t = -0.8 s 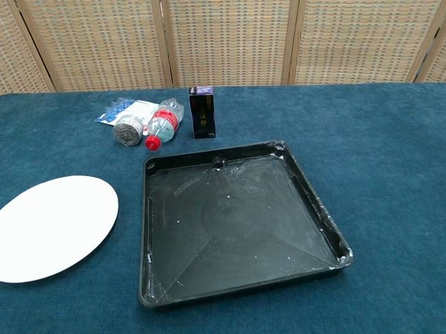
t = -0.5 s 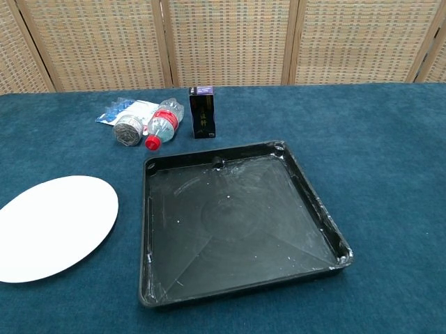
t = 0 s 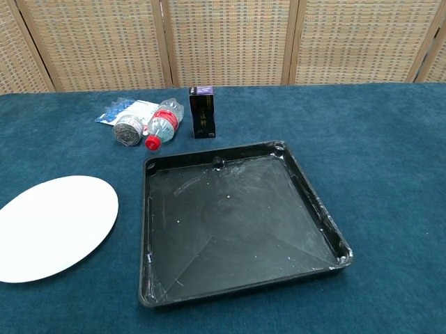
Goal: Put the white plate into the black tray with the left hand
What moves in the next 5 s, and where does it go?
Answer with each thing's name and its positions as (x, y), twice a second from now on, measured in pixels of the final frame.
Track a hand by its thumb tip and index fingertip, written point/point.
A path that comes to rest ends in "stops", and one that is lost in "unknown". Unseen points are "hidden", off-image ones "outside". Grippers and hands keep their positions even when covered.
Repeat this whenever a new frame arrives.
white plate: (50, 228) (50, 228) (50, 227) (52, 222) (47, 198) (38, 134) (95, 74) (227, 147) (237, 174) (238, 193) (236, 206)
left robot hand: outside outside (9, 287)/(42, 233) (13, 270)/(40, 237) (6, 219)/(22, 207) outside (66, 34)/(73, 15) (195, 119)/(208, 109) (199, 180)/(221, 145) (169, 183)/(200, 118) (138, 174)/(176, 85)

